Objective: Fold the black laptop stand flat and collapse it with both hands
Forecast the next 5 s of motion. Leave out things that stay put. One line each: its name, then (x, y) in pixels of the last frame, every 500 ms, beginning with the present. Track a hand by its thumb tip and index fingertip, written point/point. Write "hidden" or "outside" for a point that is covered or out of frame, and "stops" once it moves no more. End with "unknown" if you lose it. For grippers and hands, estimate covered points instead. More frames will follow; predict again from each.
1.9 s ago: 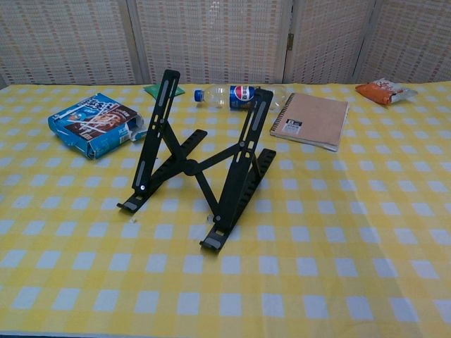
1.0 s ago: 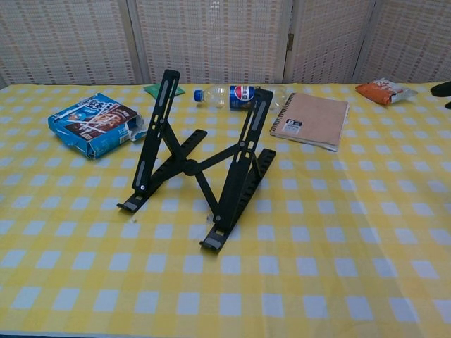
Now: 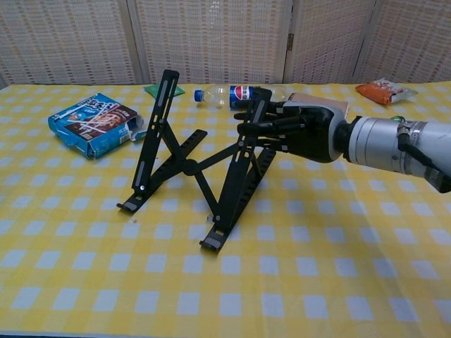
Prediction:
black laptop stand: (197, 163) (186, 164) (186, 193) (197, 208) (199, 213) (197, 217) (195, 218) (195, 218) (199, 218) (203, 219) (204, 219)
left robot hand: outside outside outside (6, 173)/(46, 103) (66, 202)/(109, 153) (92, 222)/(130, 180) (113, 217)/(147, 185) (129, 213)/(159, 188) (131, 209)/(157, 188) (132, 211)/(157, 192) (132, 211)/(152, 200)
right robot hand: (238, 129)/(235, 104) (216, 134)/(204, 111) (235, 168)/(179, 139) (259, 178)/(202, 142) (264, 182)/(204, 144) (258, 204)/(185, 153) (261, 211)/(180, 160) (266, 215)/(180, 163) (272, 215)/(186, 163) (277, 211)/(192, 161) (284, 204)/(202, 156)

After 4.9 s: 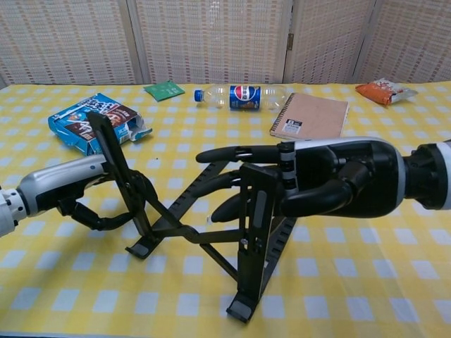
black laptop stand: (206, 220) (196, 214) (189, 210) (190, 211) (192, 212) (195, 213) (196, 214) (199, 215) (204, 211) (214, 206) (222, 215)
left robot hand: (134, 213)/(155, 201) (126, 206)/(141, 196) (121, 201)/(131, 193) (123, 201)/(133, 194) (126, 202)/(136, 194) (128, 203)/(138, 195) (129, 204)/(139, 195) (131, 204)/(140, 196) (134, 182)/(160, 165) (151, 163)/(187, 137) (150, 166)/(184, 121)
right robot hand: (281, 206)/(197, 158) (296, 196)/(223, 147) (303, 193)/(240, 143) (275, 214)/(227, 164) (282, 180)/(221, 176) (293, 147)/(217, 187) (302, 158)/(226, 197) (311, 163)/(234, 201) (389, 74)/(282, 123) (446, 6)/(327, 29) (450, 0)/(339, 4)

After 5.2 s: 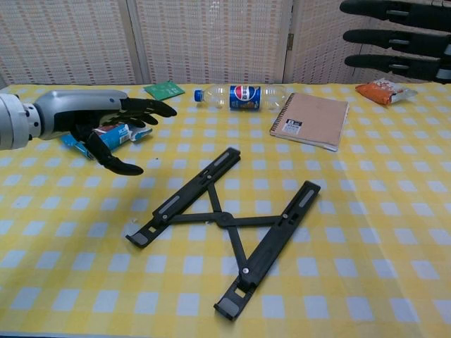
black laptop stand: (225, 222) (225, 222) (225, 222) (224, 222) (222, 222) (200, 220) (195, 218) stops
left robot hand: (142, 171)/(175, 113) (111, 147)/(142, 105) (90, 156)/(122, 107) (81, 161)/(115, 108) (75, 163)/(109, 109) (66, 165)/(99, 111) (78, 158)/(113, 113) (124, 164)/(168, 115) (143, 174)/(191, 128) (151, 179)/(201, 135) (154, 183)/(204, 139)
right robot hand: (450, 0)/(340, 6) (398, 144)/(330, 55) (360, 189)/(325, 149) (331, 204)/(305, 176) (308, 204)/(285, 178) (276, 191)/(255, 168) (272, 177)/(249, 150) (269, 199)/(237, 168) (260, 227)/(227, 198) (267, 236)/(233, 207) (262, 243)/(227, 215)

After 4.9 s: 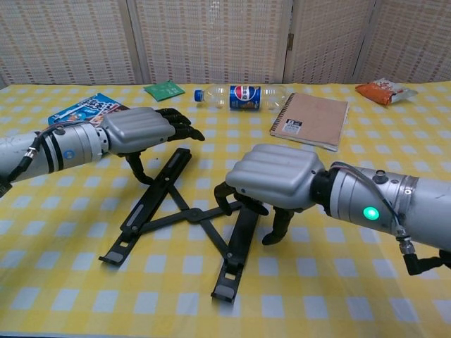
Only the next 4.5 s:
left robot hand: (154, 182)/(204, 139) (154, 184)/(204, 139) (156, 185)/(206, 140) (159, 191)/(212, 144) (167, 196)/(220, 144) (135, 164)/(173, 100) (121, 161)/(155, 96) (113, 159)/(146, 94) (112, 158)/(144, 93) (108, 152)/(139, 85)
right robot hand: (264, 242)/(229, 214) (254, 246)/(219, 218) (245, 244)/(209, 218) (230, 242)/(195, 215) (222, 239)/(187, 214) (233, 249)/(147, 203) (232, 254)/(144, 224) (225, 252)/(140, 227) (217, 244)/(163, 229) (223, 224)/(163, 202)

